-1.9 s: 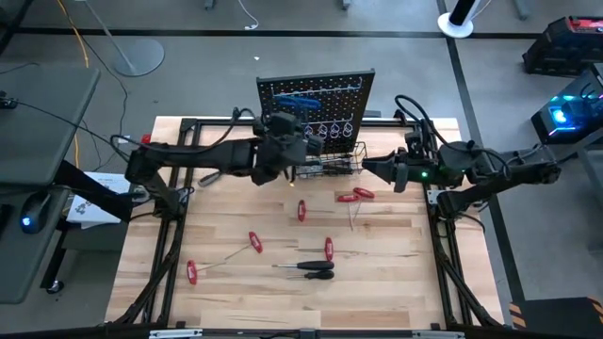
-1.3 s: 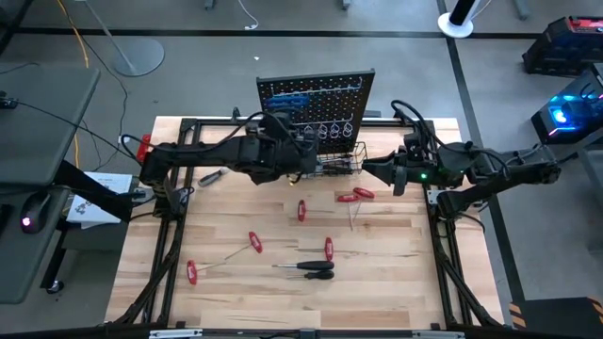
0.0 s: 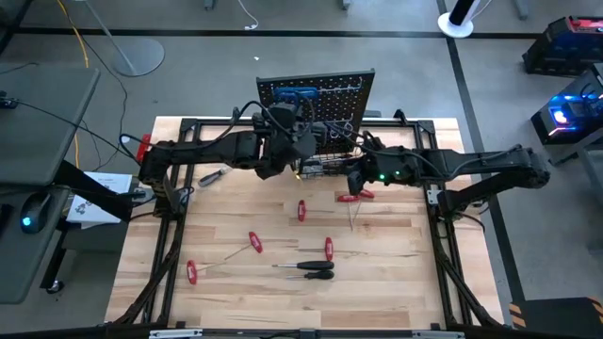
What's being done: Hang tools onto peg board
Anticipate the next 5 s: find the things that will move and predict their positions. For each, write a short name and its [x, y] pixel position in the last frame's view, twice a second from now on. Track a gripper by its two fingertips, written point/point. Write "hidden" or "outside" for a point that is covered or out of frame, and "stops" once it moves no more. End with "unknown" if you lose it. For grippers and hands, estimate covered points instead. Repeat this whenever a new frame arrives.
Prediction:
robot's left gripper: [299, 104]/[299, 104] [296, 101]/[296, 101] [295, 101]/[295, 101] [295, 101]/[295, 101] [293, 103]/[295, 104] [289, 102]/[299, 104] [289, 104]/[305, 108] [292, 140]/[305, 148] [250, 214]/[251, 229] [256, 218]/[257, 231] [304, 239]/[301, 254]
robot's right gripper: [338, 167]/[342, 163] [341, 161]/[345, 157] [342, 159]/[346, 155] [342, 158]/[346, 155] [342, 158]/[346, 154] [343, 158]/[347, 154] [346, 154]/[350, 150] [347, 154]/[351, 149] [355, 144]/[358, 140] [331, 195]/[333, 193] [338, 212]/[341, 207]

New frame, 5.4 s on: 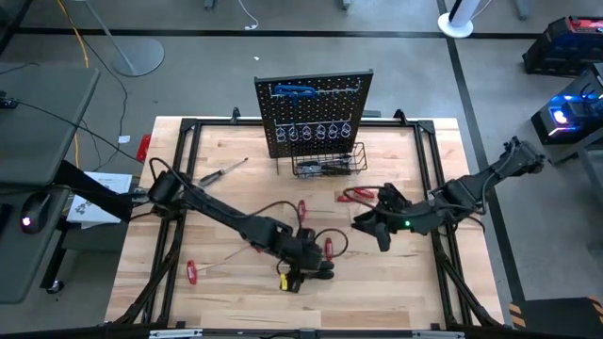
long black screwdriver: [305, 266] [305, 266] [302, 258] [299, 251] [297, 249] [297, 251] [300, 230] [304, 193] [309, 170] [315, 167] [318, 159]
robot's left gripper: [313, 260]/[309, 276] [307, 259]/[306, 274] [305, 258]/[305, 259] [302, 240]/[302, 240] [304, 244]/[304, 251] [305, 244]/[305, 258] [301, 234]/[302, 240] [307, 175]/[311, 182] [312, 161]/[317, 167] [320, 159]/[325, 165] [323, 154]/[327, 160]
robot's right gripper: [352, 225]/[354, 220] [355, 224]/[357, 219] [354, 221]/[357, 216] [354, 221]/[357, 216] [355, 220]/[357, 215] [356, 218]/[359, 213] [355, 217]/[358, 212] [329, 215]/[332, 211] [318, 175]/[321, 169] [317, 158]/[322, 153] [319, 152]/[321, 150]

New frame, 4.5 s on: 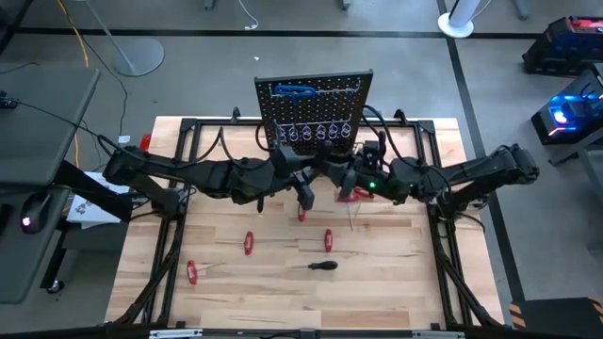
long black screwdriver: [315, 167] [318, 159] [319, 156] [323, 162] [324, 160] [331, 149] [322, 119] [324, 87] stops
robot's left gripper: [320, 159]/[325, 165] [323, 154]/[327, 160] [323, 154]/[327, 160] [327, 161]/[331, 167] [325, 161]/[330, 167] [292, 150]/[303, 169] [279, 173]/[290, 188] stops
robot's right gripper: [317, 158]/[322, 153] [319, 152]/[321, 150] [320, 151]/[323, 149] [317, 156]/[321, 150] [318, 155]/[320, 152] [334, 139]/[336, 135] [312, 102]/[318, 96] [310, 78]/[317, 74] [312, 70]/[318, 66] stops

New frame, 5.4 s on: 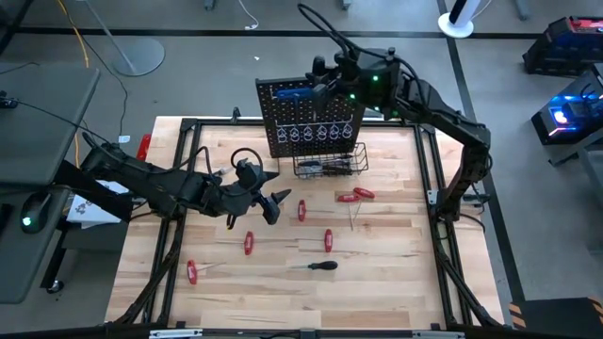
robot's left gripper: [279, 174]/[290, 189] [279, 174]/[290, 189] [279, 174]/[291, 189] [279, 174]/[291, 189] [280, 174]/[291, 189] [280, 174]/[291, 189] [279, 177]/[290, 192] [280, 192]/[288, 209] [251, 205]/[259, 221] [222, 185]/[232, 197] [209, 170]/[214, 185]
robot's right gripper: [308, 76]/[314, 72] [306, 82]/[312, 78] [322, 70]/[328, 66] [321, 66]/[327, 62] [317, 69]/[323, 65] [315, 73]/[328, 65] [322, 76]/[336, 67] [346, 77]/[360, 68] [349, 117]/[359, 104] [350, 127]/[361, 113] [351, 133]/[362, 118]

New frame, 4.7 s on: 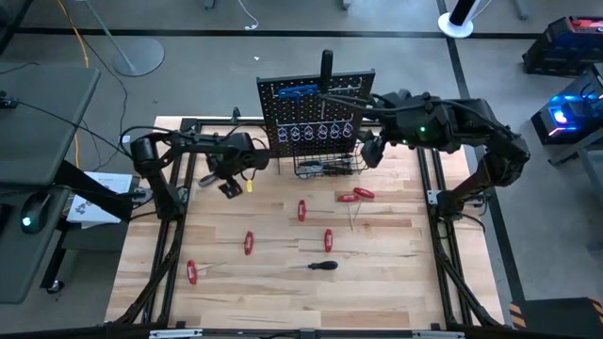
gray-handled screwdriver: [221, 172] [221, 172] [222, 173] [225, 177] [231, 198] [251, 209] [285, 201] [295, 179] [318, 181] stops
robot's left gripper: [210, 172]/[216, 187] [202, 173]/[207, 188] [204, 177]/[209, 192] [206, 185]/[209, 190] [211, 216]/[214, 221] [216, 239]/[214, 246] [292, 195]/[292, 205] [296, 154]/[298, 164] [306, 140]/[303, 145] [310, 147]/[308, 152] [314, 149]/[312, 154]
robot's right gripper: [351, 131]/[362, 116] [351, 132]/[362, 118] [350, 132]/[362, 119] [351, 135]/[362, 121] [349, 138]/[359, 123] [347, 157]/[352, 139] [330, 164]/[332, 144] [327, 146]/[324, 140] [327, 179]/[334, 181] [310, 174]/[319, 176] [306, 169]/[313, 171]

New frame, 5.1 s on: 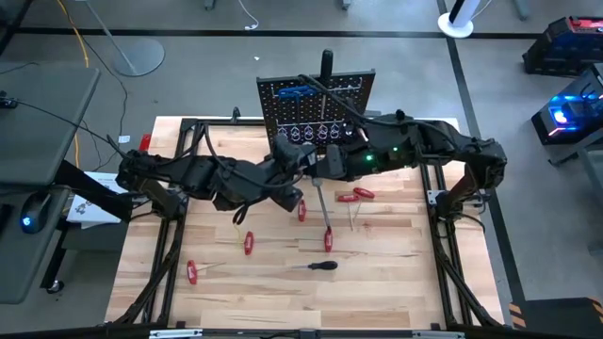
gray-handled screwdriver: [318, 186] [329, 186] [374, 143] [355, 107] [283, 115] [288, 129] [336, 119] [339, 92] [337, 80] [336, 87] [333, 100]
robot's left gripper: [314, 147]/[312, 152] [309, 146]/[309, 156] [263, 178]/[269, 200] [286, 191]/[293, 206] [278, 191]/[283, 209] [255, 181]/[260, 199] [255, 172]/[260, 189] [261, 166]/[270, 180] [265, 169]/[275, 183] [266, 164]/[277, 178] [281, 147]/[286, 162]
robot's right gripper: [305, 171]/[311, 173] [313, 172]/[315, 172] [372, 153]/[375, 151] [340, 89]/[345, 86] [263, 104]/[266, 100] [282, 111]/[286, 108] [355, 106]/[358, 105] [335, 70]/[339, 68] [337, 65]/[342, 63] [335, 70]/[339, 68] [322, 104]/[325, 100]

